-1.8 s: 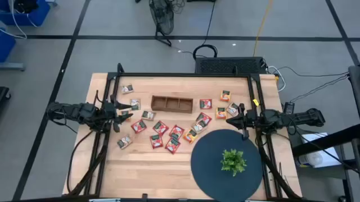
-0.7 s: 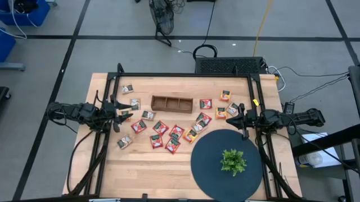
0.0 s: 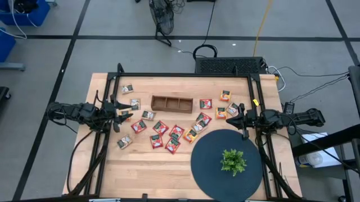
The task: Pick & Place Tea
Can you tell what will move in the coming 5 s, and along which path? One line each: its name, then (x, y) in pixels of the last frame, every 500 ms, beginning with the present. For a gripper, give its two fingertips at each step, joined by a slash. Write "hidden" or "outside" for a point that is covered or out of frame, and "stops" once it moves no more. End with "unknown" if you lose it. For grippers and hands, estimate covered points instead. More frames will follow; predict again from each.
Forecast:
robot's right gripper: (225, 123)/(225, 122) (225, 123)/(225, 122) (225, 123)/(225, 122) (225, 123)/(225, 122) (225, 123)/(225, 122) (225, 122)/(225, 122) (225, 122)/(225, 122) (226, 121)/(226, 121) (226, 98)/(229, 94) (222, 91)/(229, 86) (225, 91)/(232, 87)

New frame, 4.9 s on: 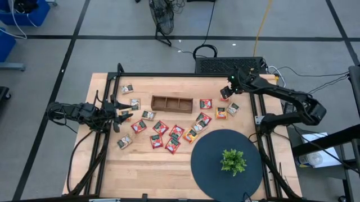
yellow tea packet: (226, 96) (226, 96) (225, 96) (225, 96) (223, 97) (220, 94) (207, 90) (196, 92) (189, 97) (184, 101) (185, 103)
robot's right gripper: (224, 89)/(231, 86) (225, 98)/(231, 96) (222, 97)/(229, 95) (222, 96)/(228, 94) (224, 96)/(226, 95) (223, 92)/(223, 92) (212, 85)/(212, 85) (192, 93)/(192, 93) (187, 96)/(187, 96) (187, 97)/(187, 96) (186, 92)/(188, 88)

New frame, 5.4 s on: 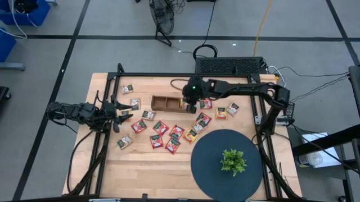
yellow tea packet: (184, 104) (184, 104) (184, 104) hidden hidden hidden (190, 97) hidden (190, 97) stops
robot's right gripper: (183, 99)/(183, 97) (182, 103)/(182, 103) (184, 105)/(184, 105) (186, 109)/(186, 109) (188, 110)/(188, 110) (188, 100)/(188, 100) (185, 99)/(185, 99) (189, 92)/(189, 92) (211, 112)/(212, 107) (217, 120)/(219, 112) (220, 119)/(222, 112)

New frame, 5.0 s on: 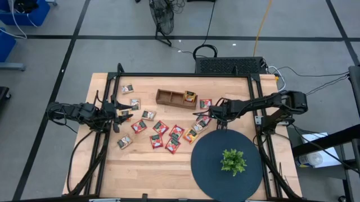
yellow tea packet: hidden hidden (217, 104) (196, 91) (190, 94) (191, 97) hidden hidden hidden hidden hidden
robot's right gripper: (220, 119)/(222, 112) (221, 117)/(221, 115) (214, 113)/(214, 113) (195, 96)/(195, 96) (189, 98)/(189, 97) (188, 101)/(189, 97) (184, 95)/(184, 95) (187, 105)/(187, 105) (186, 100)/(186, 100) (190, 105)/(190, 105) (192, 106)/(192, 106)

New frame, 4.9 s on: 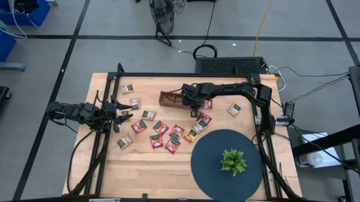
robot's right gripper: (192, 106)/(192, 106) (193, 104)/(193, 104) (191, 101)/(191, 101) (191, 97)/(191, 97) (189, 97)/(189, 97) (184, 137)/(184, 135) (187, 147)/(187, 139) (190, 145)/(189, 137) (190, 139)/(189, 135) (190, 137)/(190, 137) (185, 139)/(185, 138)

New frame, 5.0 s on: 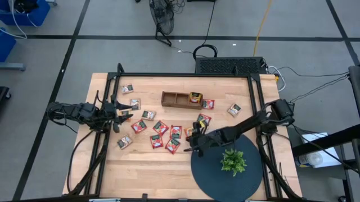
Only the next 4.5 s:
yellow tea packet: (190, 132) (190, 132) (190, 133) hidden hidden hidden (193, 97) stops
robot's right gripper: (185, 139)/(185, 138) (186, 135)/(186, 125) (187, 140)/(186, 130) (187, 139)/(186, 136) (187, 131)/(187, 131) (190, 102)/(190, 101) (192, 97)/(192, 96) (192, 98)/(193, 93) (188, 105)/(189, 99) (186, 99)/(187, 95)

